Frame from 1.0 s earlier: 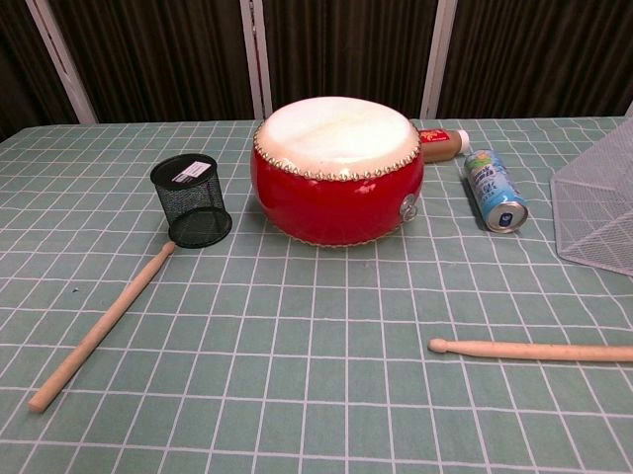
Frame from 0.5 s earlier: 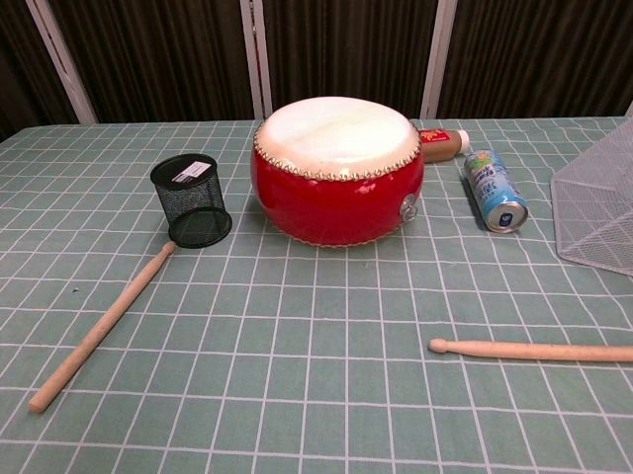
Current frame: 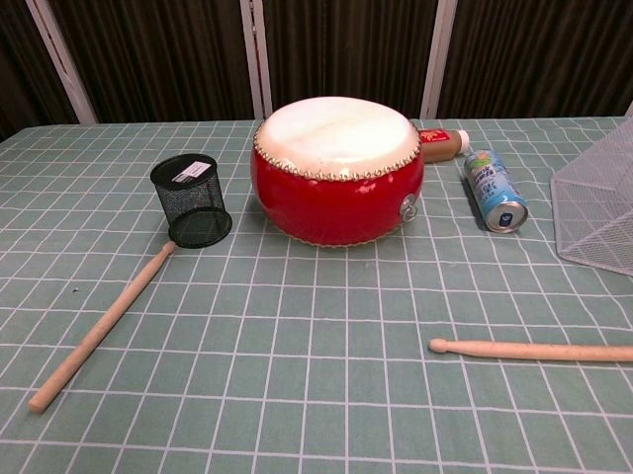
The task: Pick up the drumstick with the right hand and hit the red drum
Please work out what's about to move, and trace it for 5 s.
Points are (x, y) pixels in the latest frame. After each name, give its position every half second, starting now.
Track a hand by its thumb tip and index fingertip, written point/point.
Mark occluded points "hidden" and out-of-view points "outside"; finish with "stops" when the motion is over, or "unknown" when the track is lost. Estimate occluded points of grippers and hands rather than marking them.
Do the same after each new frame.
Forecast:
wooden drumstick: (546, 352) (546, 352) (546, 352) (546, 352) (546, 352) (547, 352) (543, 341) (544, 223) (563, 113) (531, 79) (502, 68)
right robot hand: outside outside (604, 319)/(586, 279) (604, 344)/(587, 307) (598, 361)/(586, 331) (596, 362)/(588, 341) (593, 345)/(585, 327) (603, 237)/(598, 217) (624, 131)/(627, 110) (584, 95)/(587, 74) (546, 84)/(553, 62)

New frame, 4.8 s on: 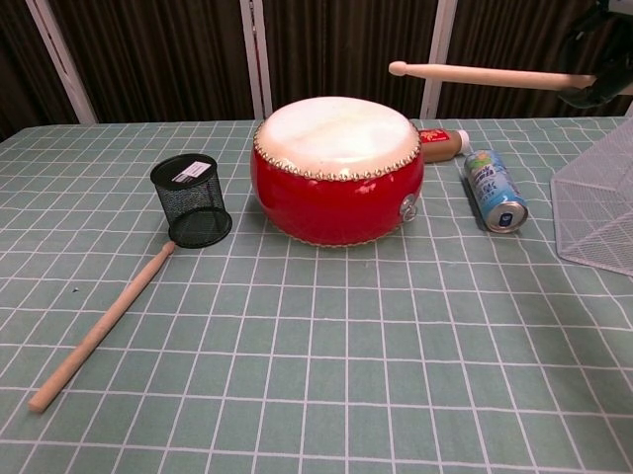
wooden drumstick: (515, 79) (482, 51) (449, 45) (424, 84) (409, 76) (432, 32) (438, 77) (442, 83) (502, 133) (554, 229) (555, 278)
right robot hand: (560, 94)/(567, 72) (525, 70)/(532, 48) (491, 66)/(497, 43) (467, 93)/(469, 73) (460, 83)/(453, 62) (471, 57)/(476, 35) (479, 89)/(478, 69) (494, 91)/(492, 69) (557, 142)/(556, 120) (607, 234)/(606, 216) (609, 286)/(607, 269)

